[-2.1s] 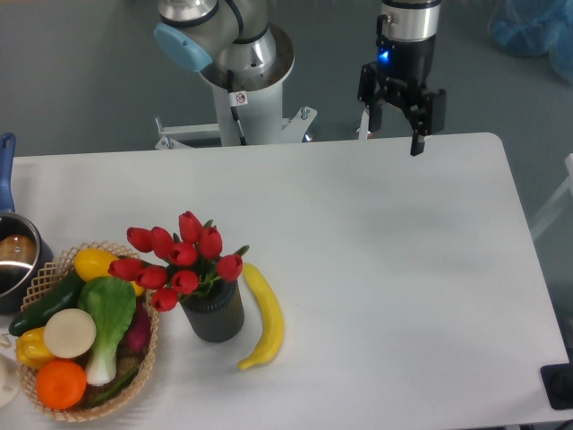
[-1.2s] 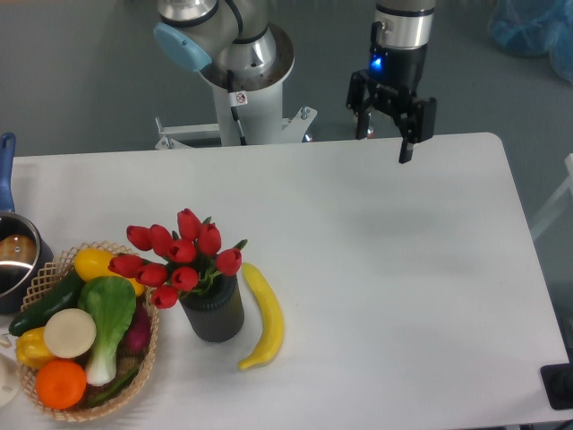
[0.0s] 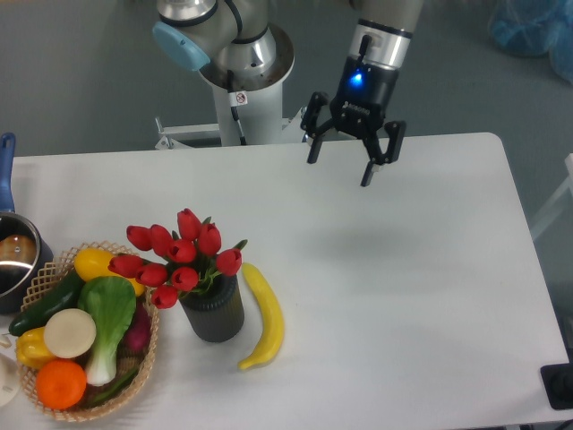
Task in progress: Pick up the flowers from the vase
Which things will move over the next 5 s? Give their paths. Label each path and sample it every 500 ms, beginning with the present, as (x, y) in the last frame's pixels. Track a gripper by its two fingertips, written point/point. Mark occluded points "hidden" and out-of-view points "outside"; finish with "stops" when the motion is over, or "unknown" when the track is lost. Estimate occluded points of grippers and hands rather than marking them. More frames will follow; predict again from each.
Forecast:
gripper: (367, 182)/(318, 162) (338, 203)/(290, 176) (298, 225)/(255, 193) (269, 250)/(233, 214) (247, 263)/(214, 224) (238, 273)/(206, 232) (229, 282)/(199, 240) (218, 290)/(189, 247) (213, 292)/(185, 248) (207, 291)/(182, 250) (200, 288)/(181, 257)

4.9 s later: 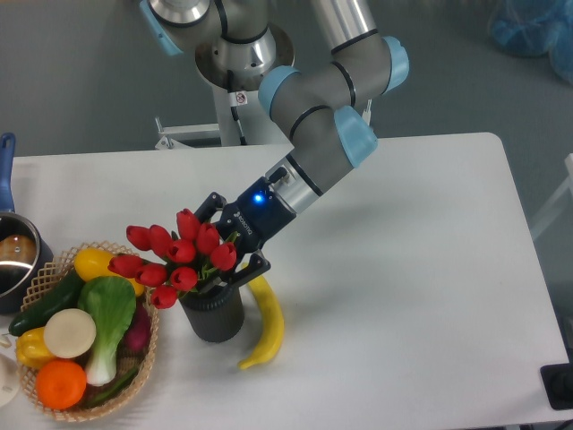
red tulip bouquet: (181, 261) (177, 260) (176, 260) (175, 258) (173, 256) (167, 246) (158, 230) (150, 212) (142, 197) (150, 201) (233, 210)
gripper: (201, 289)/(181, 256) (196, 286)/(180, 259) (194, 283)/(180, 260) (198, 282)/(182, 258) (192, 273)/(175, 248) (188, 266)/(170, 240) (178, 246)/(160, 220) (170, 229)/(151, 201) (159, 209)/(141, 180) (153, 200)/(136, 173) (237, 212)/(216, 188)

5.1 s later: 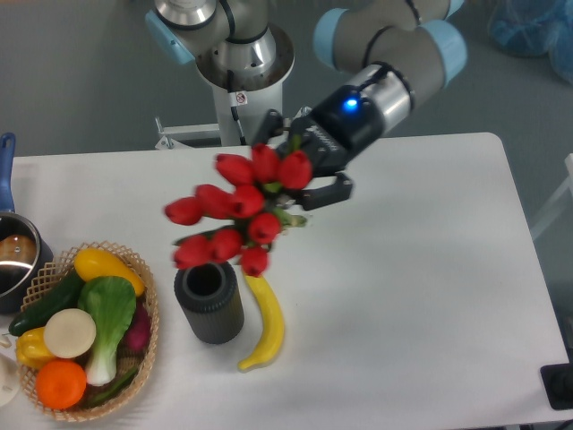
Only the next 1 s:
red tulip bouquet: (244, 211) (320, 228) (334, 228)
gripper: (251, 211)/(229, 188) (335, 226)/(311, 206) (352, 227)/(327, 207)

